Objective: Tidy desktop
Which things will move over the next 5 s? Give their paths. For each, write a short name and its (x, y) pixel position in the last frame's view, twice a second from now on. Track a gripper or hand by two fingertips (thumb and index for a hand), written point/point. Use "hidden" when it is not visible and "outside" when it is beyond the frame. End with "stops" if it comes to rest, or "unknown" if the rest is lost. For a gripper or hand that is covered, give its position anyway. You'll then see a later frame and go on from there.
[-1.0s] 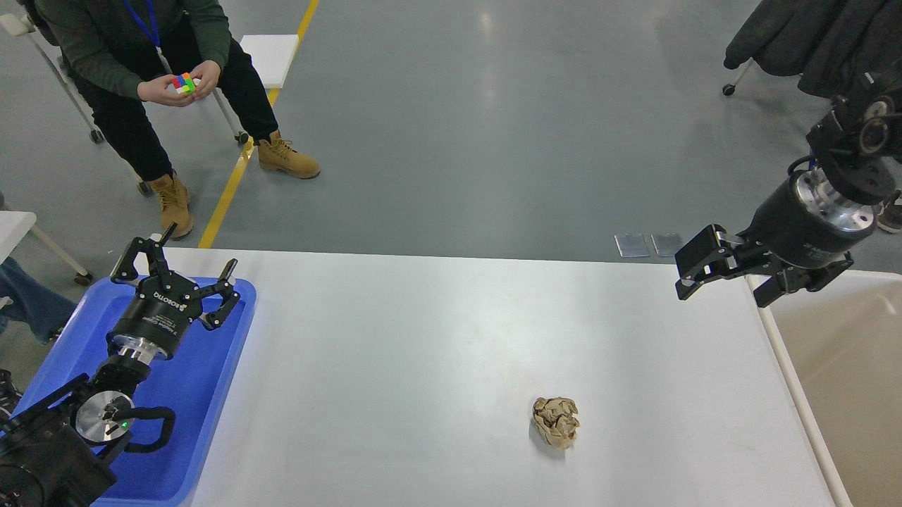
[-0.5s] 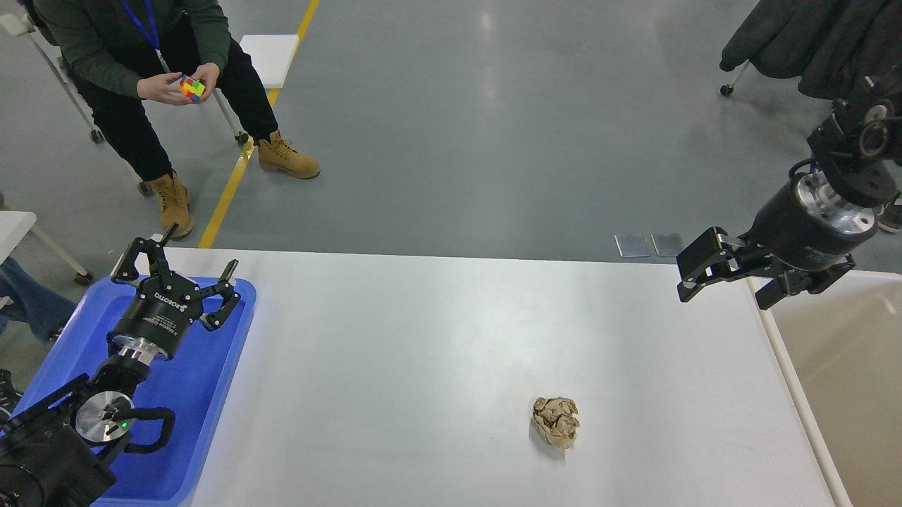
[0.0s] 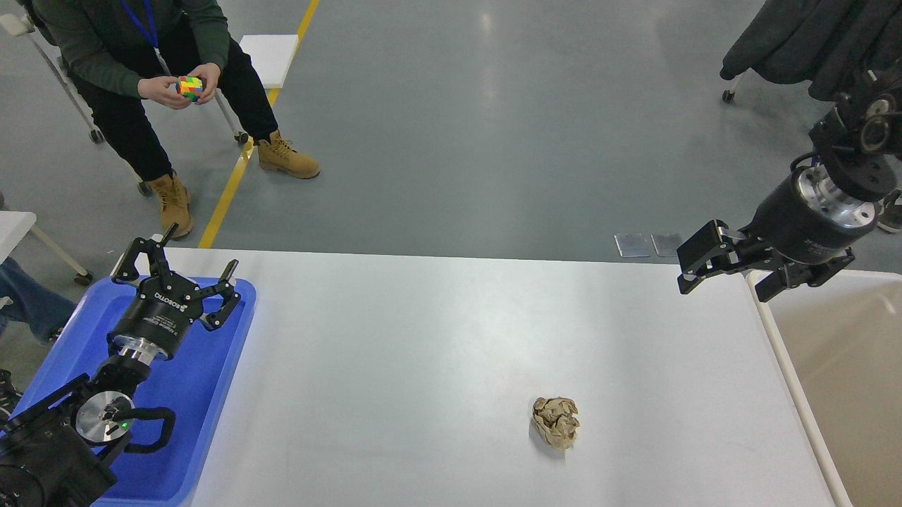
robot's right gripper: (672, 274)/(740, 283) (677, 273)/(745, 285) (668, 254)/(733, 273) (631, 259)/(695, 270) (551, 335)/(608, 331) (518, 384)/(573, 387) (520, 386)/(573, 400) (524, 394)/(575, 407) (523, 397)/(574, 407) (534, 407)/(565, 410) (561, 407)/(561, 407)

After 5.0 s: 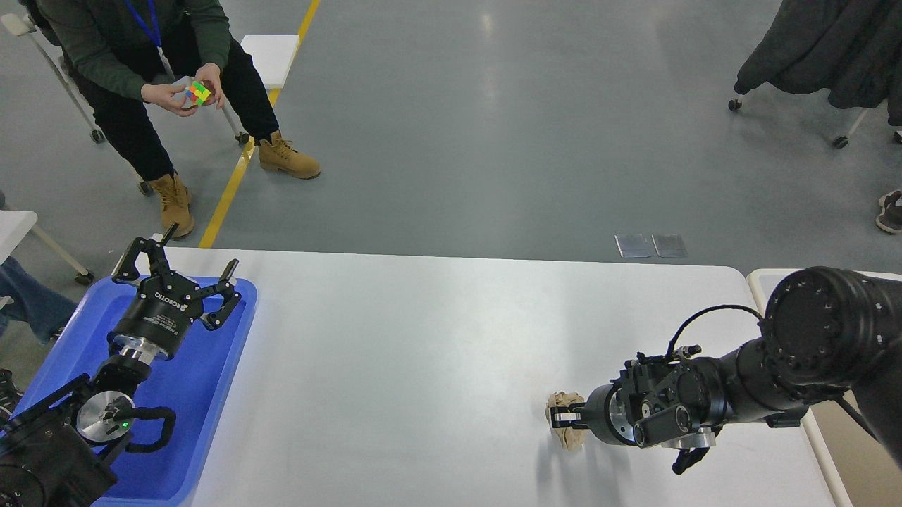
crumpled brown paper ball: (567, 421) (592, 369) (629, 294) (679, 254) (742, 239) hidden hidden hidden hidden hidden hidden
multicoloured puzzle cube: (197, 93) (196, 92) (199, 97) (199, 96) (197, 95) (202, 102) (194, 55) hidden hidden (760, 63) hidden
human hand on the left: (185, 89)/(196, 108) (185, 85)/(193, 100) (186, 90)/(193, 110) (184, 87)/(195, 111) (186, 86)/(199, 109) (198, 94)/(202, 114) (192, 46)/(194, 65) outside (347, 91)/(338, 106) (555, 109)/(546, 126) (899, 188)/(888, 206)
human hand on the right: (200, 77)/(207, 101) (200, 77)/(209, 100) (199, 83)/(216, 107) (199, 81)/(215, 103) (199, 81)/(211, 103) (204, 90)/(214, 110) (199, 39)/(207, 62) outside outside (757, 56)/(771, 72) outside
robot's right gripper: (561, 407)/(561, 407) (576, 370)/(576, 369) (612, 288)/(615, 288) (648, 231)/(654, 231) (698, 220)/(708, 220) (825, 215)/(838, 218) outside outside outside outside outside

